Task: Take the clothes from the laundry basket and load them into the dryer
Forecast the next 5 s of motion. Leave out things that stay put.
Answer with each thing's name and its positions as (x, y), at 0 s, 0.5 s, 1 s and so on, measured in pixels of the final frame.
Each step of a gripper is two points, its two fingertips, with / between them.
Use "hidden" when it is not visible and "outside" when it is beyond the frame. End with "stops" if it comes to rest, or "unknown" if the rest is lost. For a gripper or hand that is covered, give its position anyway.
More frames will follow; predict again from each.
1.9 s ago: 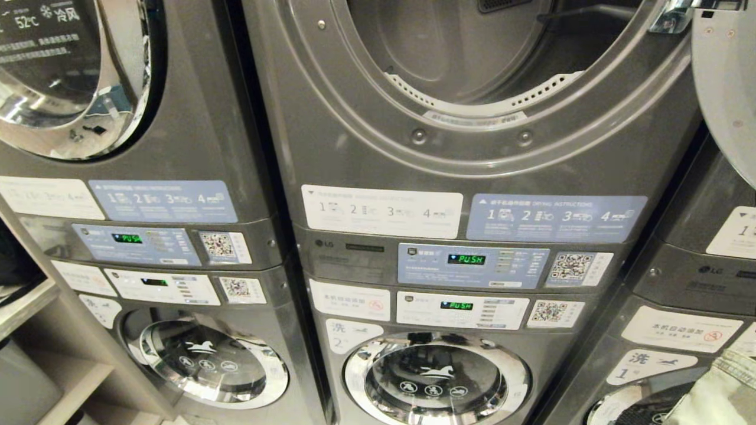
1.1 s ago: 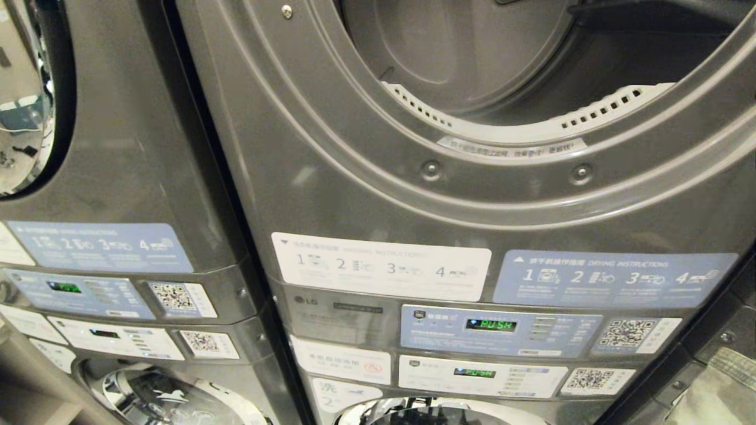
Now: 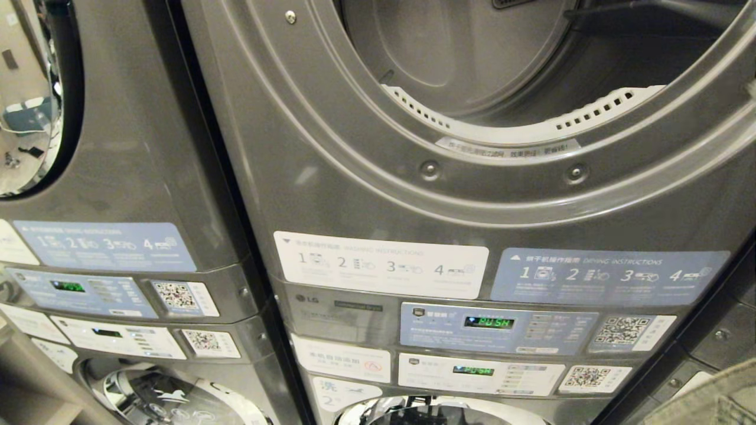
faded gray jeans: (721, 406) (690, 217) (608, 104) (538, 69) (534, 45) (543, 45) (515, 60) (498, 66) (494, 67) (486, 81) (470, 104)
robot's right gripper: outside outside outside outside outside outside outside outside outside (503, 32)/(572, 7) outside

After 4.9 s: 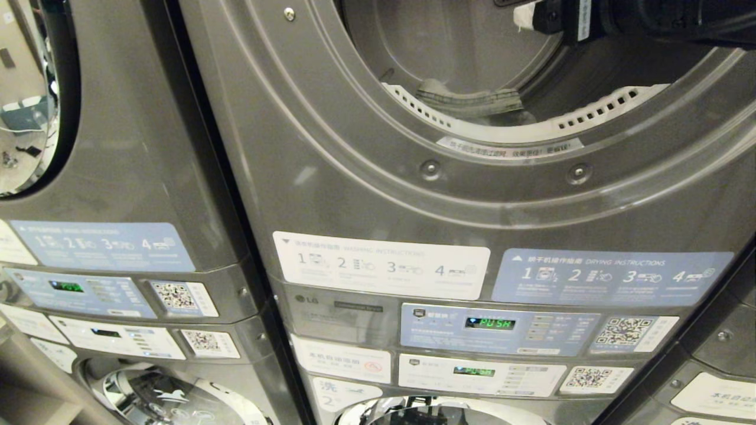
faded gray jeans: (470, 104) (470, 104) (470, 104) (470, 104) (470, 104) (470, 104) (470, 104) (468, 102) (460, 95) (452, 89) (433, 85)
robot's right gripper: (516, 5)/outside (582, 0)/outside outside outside outside outside outside stops

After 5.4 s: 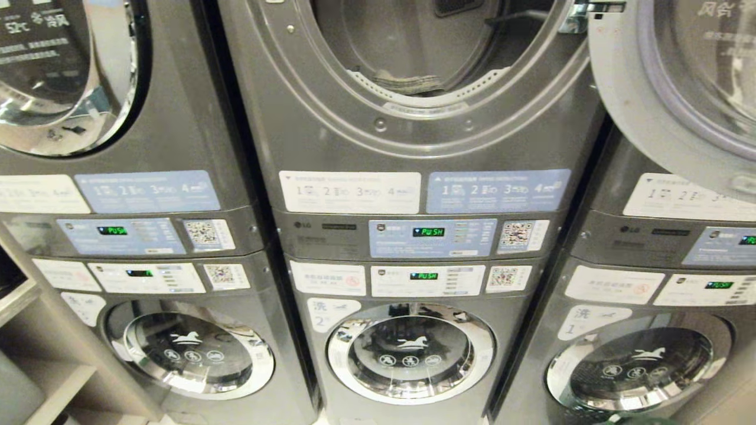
faded gray jeans: (404, 84) (389, 84) (368, 84) (330, 84) (291, 84) (287, 87) (291, 98) (296, 112) (301, 126) stops
round glass dryer door: (690, 77) (679, 77) (664, 77) (635, 77) (604, 77) (600, 79) (597, 79) stops

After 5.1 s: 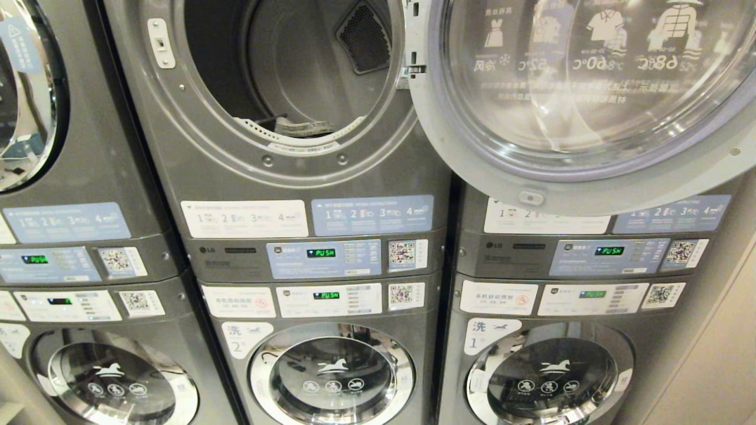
round glass dryer door: (593, 80) (593, 83) (585, 88) (552, 93) (505, 94) (456, 94) (331, 84) (231, 76) (237, 73) stops
robot's right gripper: outside outside outside outside (687, 52)/(682, 51) (530, 53)/(527, 52) (245, 66)/(248, 65) (226, 114)/(229, 113) (623, 148)/(624, 148) outside outside

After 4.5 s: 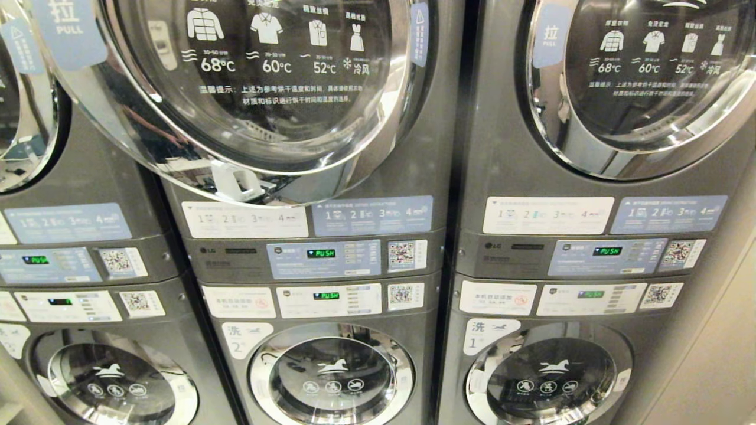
round glass dryer door: (242, 73) (242, 73) (242, 73) (242, 73) (242, 73) (240, 73) (248, 72) (257, 70) (268, 69) (273, 68) (277, 68)
robot's left gripper: outside outside outside outside outside (123, 101)/(125, 101) (162, 118)/(164, 118) (191, 118)/(193, 118) (214, 134)/(216, 134) (227, 134)/(229, 134) (233, 143)/(234, 143)

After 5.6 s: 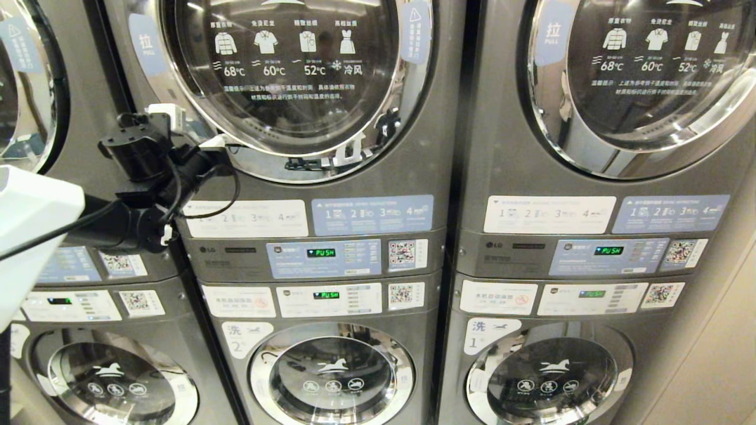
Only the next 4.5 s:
robot's left gripper: (241, 139)/(242, 139) (245, 143)/(246, 143) (249, 143)/(250, 143) (253, 147)/(255, 147) (257, 152)/(259, 152) (259, 149)/(261, 149) (250, 146)/(252, 146) (265, 194)/(267, 194) (315, 236)/(317, 237) (346, 256)/(348, 256)

